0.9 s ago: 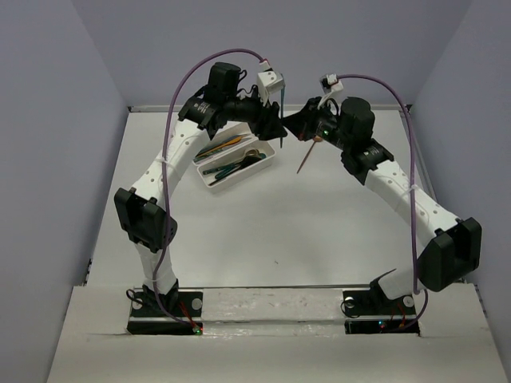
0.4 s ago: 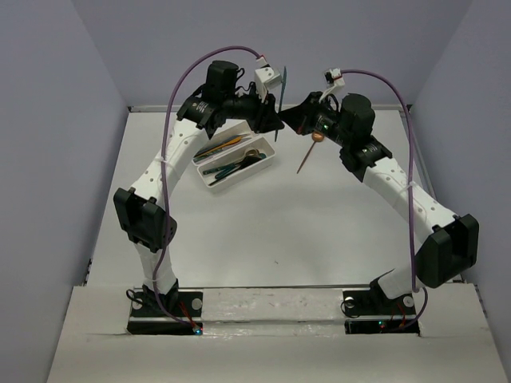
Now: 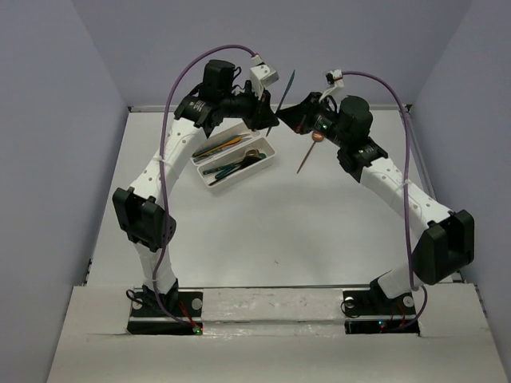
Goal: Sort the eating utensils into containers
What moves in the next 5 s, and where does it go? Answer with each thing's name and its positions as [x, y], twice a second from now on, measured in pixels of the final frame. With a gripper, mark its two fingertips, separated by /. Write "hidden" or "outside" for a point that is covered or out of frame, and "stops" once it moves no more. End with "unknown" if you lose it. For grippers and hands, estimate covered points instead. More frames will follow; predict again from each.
teal plastic knife: [281, 102] hidden hidden [224, 115] [223, 120] [220, 134] [220, 142] hidden hidden [222, 146] [222, 146]
copper spoon: [310, 152] [310, 152] [310, 152] [310, 152] [310, 152] [310, 152] [310, 152] [310, 154] [314, 156] [317, 148] [316, 121]
robot's left gripper: [279, 121]/[280, 122] [218, 105]/[219, 106] [214, 117]/[215, 118] [216, 122]/[216, 123] [217, 123]/[218, 124] [214, 134]/[215, 135] [211, 138]/[212, 139] [212, 151]/[213, 152] [209, 139]/[214, 150] [222, 85]/[231, 97] [292, 114]/[300, 129]
robot's right gripper: [275, 112]/[275, 112] [285, 125]/[308, 128] [297, 146]/[321, 153] [304, 149]/[326, 157] [303, 149]/[325, 156] [301, 146]/[323, 153] [304, 150]/[324, 156] [308, 150]/[324, 155] [315, 151]/[315, 151] [318, 146]/[318, 146] [317, 114]/[317, 114]

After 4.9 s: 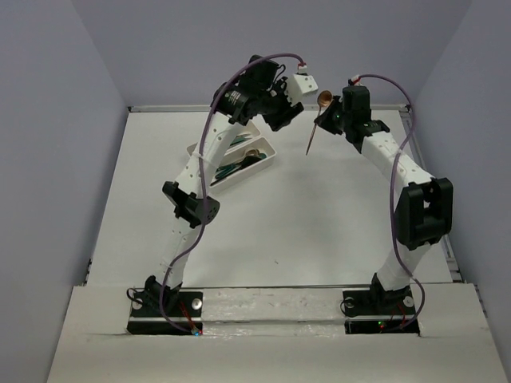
copper spoon: [318, 121] [311, 118] [305, 117] [304, 118] [300, 114] [281, 123] [255, 138] [234, 154] [235, 167] stops
robot's left gripper: [280, 108]/[288, 122] [295, 110]/[309, 132] [298, 121]/[309, 137] [297, 126]/[297, 126] [292, 126]/[292, 126] [269, 127]/[269, 127] [243, 153]/[243, 153] [229, 152]/[229, 152] [224, 163]/[230, 173] [212, 119]/[228, 134] [112, 146]/[137, 147]
robot's right gripper: [317, 120]/[317, 120] [312, 106]/[312, 106] [305, 107]/[305, 107] [303, 112]/[303, 112] [294, 113]/[303, 119] [292, 125]/[307, 131] [299, 129]/[315, 134] [302, 139]/[319, 144] [305, 142]/[324, 147] [340, 141]/[360, 149] [369, 155]/[385, 166]

